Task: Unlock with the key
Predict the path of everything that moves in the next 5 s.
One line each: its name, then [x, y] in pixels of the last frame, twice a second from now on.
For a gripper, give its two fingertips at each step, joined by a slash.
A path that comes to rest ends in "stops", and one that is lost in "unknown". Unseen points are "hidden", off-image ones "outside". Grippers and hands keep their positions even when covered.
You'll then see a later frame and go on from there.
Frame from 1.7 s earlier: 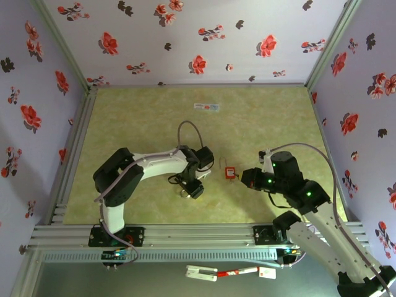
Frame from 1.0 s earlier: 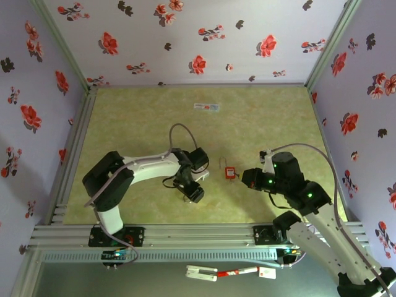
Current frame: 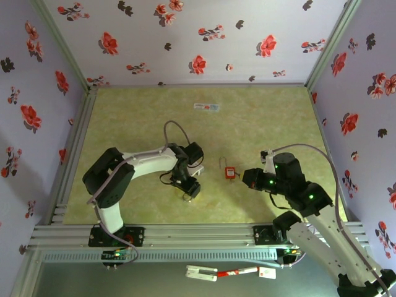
robot's left gripper: [184, 190]/[194, 195] [188, 191]/[195, 195] [189, 190]/[194, 194] [184, 183]/[184, 184] [184, 185]/[186, 188] [186, 188]/[195, 198] [181, 185]/[197, 194] [180, 191]/[195, 198] [184, 187]/[197, 196] [183, 188]/[194, 197] [183, 188]/[193, 197]

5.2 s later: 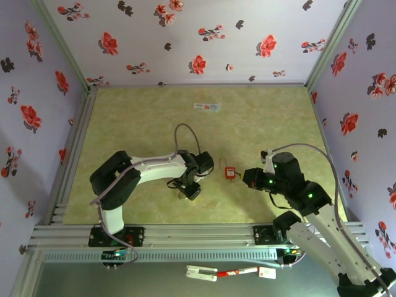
small metal key: [240, 174] [234, 174] [226, 176] [221, 181] [220, 183] hidden hidden hidden hidden hidden hidden
robot's left gripper: [184, 189]/[192, 196] [193, 180]/[199, 188] [204, 177]/[205, 188] [208, 174]/[207, 186] [209, 174]/[208, 186] [209, 175]/[208, 187] [209, 178]/[208, 189] [211, 180]/[210, 191] [209, 172]/[209, 183] [212, 170]/[213, 181] [212, 173]/[214, 184]
robot's right gripper: [243, 175]/[243, 175] [237, 174]/[237, 174] [229, 176]/[229, 176] [224, 182]/[224, 182] [223, 183]/[223, 183] [223, 184]/[223, 184] [222, 186]/[222, 186] [219, 185]/[219, 185] [218, 179]/[218, 179] [222, 174]/[224, 180] [224, 174]/[229, 183]

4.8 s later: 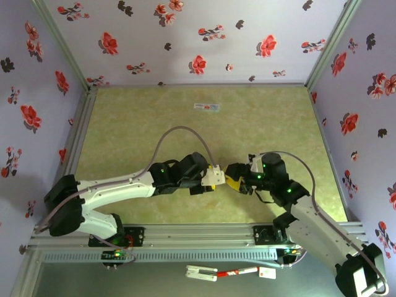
brass padlock: hidden hidden hidden hidden hidden [220, 183] [219, 178] [218, 170] [218, 170] [218, 168] [209, 174]
robot's left gripper: [212, 172]/[213, 183] [212, 174]/[214, 185] [213, 176]/[215, 187] [217, 176]/[218, 187] [219, 180]/[220, 191] [219, 175]/[221, 191] [196, 167]/[206, 176] [204, 168]/[213, 169] [209, 168]/[213, 168] [212, 167]/[213, 167] [211, 165]/[212, 165]
robot's right gripper: [223, 172]/[228, 180] [224, 175]/[229, 183] [224, 176]/[230, 184] [220, 181]/[226, 187] [219, 180]/[222, 183] [221, 181]/[222, 182] [224, 173]/[225, 174] [222, 166]/[223, 167] [222, 166]/[223, 166] [223, 165]/[224, 166] [222, 163]/[227, 170]

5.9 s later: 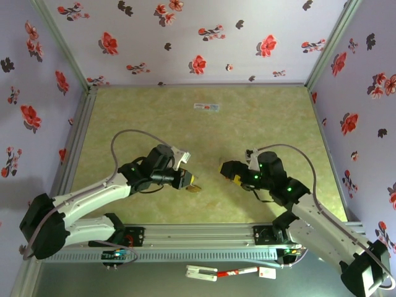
brass padlock: [194, 186] [209, 183] [210, 182] [210, 181] [209, 180] [208, 181] [211, 180] [211, 181] [209, 183] [207, 184] [206, 184]
robot's left gripper: [192, 178]/[193, 178] [206, 175]/[206, 175] [208, 175]/[208, 175] [209, 173]/[210, 173] [211, 172]/[211, 172] [211, 171]/[211, 172] [212, 172]/[212, 172] [213, 172]/[213, 172] [209, 177]/[209, 177] stops
robot's right gripper: [220, 169]/[230, 177] [213, 180]/[221, 179] [211, 184]/[217, 181] [210, 183]/[215, 179] [209, 181]/[212, 178] [208, 183]/[209, 181] [210, 182]/[215, 177] [212, 181]/[218, 176] [215, 180]/[224, 175] [209, 181]/[216, 175] [208, 182]/[213, 178]

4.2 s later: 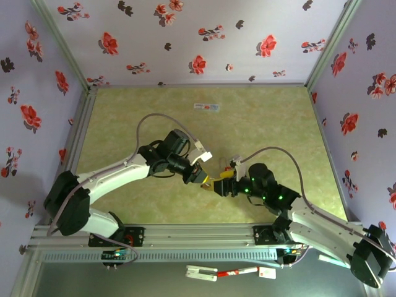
small metal key: hidden hidden hidden hidden [211, 199] [218, 193] hidden hidden hidden hidden hidden
robot's left gripper: [209, 178]/[209, 178] [207, 179]/[207, 179] [209, 178]/[209, 178] [209, 178]/[209, 178] [210, 177]/[210, 177] [207, 162]/[213, 169] [176, 135]/[192, 140] [139, 142]/[159, 140] [132, 150]/[153, 147] [129, 151]/[150, 148] [126, 152]/[147, 148]
robot's right gripper: [212, 181]/[221, 175] [208, 181]/[214, 176] [208, 183]/[212, 179] [212, 181]/[213, 179] [212, 183]/[212, 182] [220, 175]/[221, 175] [217, 167]/[218, 166] [207, 162]/[208, 162] [198, 165]/[198, 165] [189, 176]/[194, 172] [176, 179]/[189, 174]

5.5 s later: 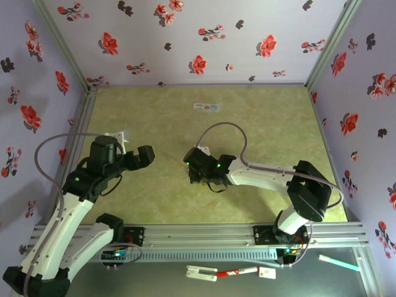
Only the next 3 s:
robot's left gripper: [130, 155]/[151, 150] [130, 156]/[150, 151] [130, 157]/[151, 153] [130, 157]/[151, 153] [125, 152]/[147, 148] [101, 148]/[123, 141] [110, 148]/[132, 146]
robot's right gripper: [195, 173]/[197, 173] [188, 175]/[189, 175] [187, 175]/[190, 175] [186, 170]/[193, 169] [233, 144]/[257, 147] [275, 148]/[297, 157] [270, 146]/[291, 152]

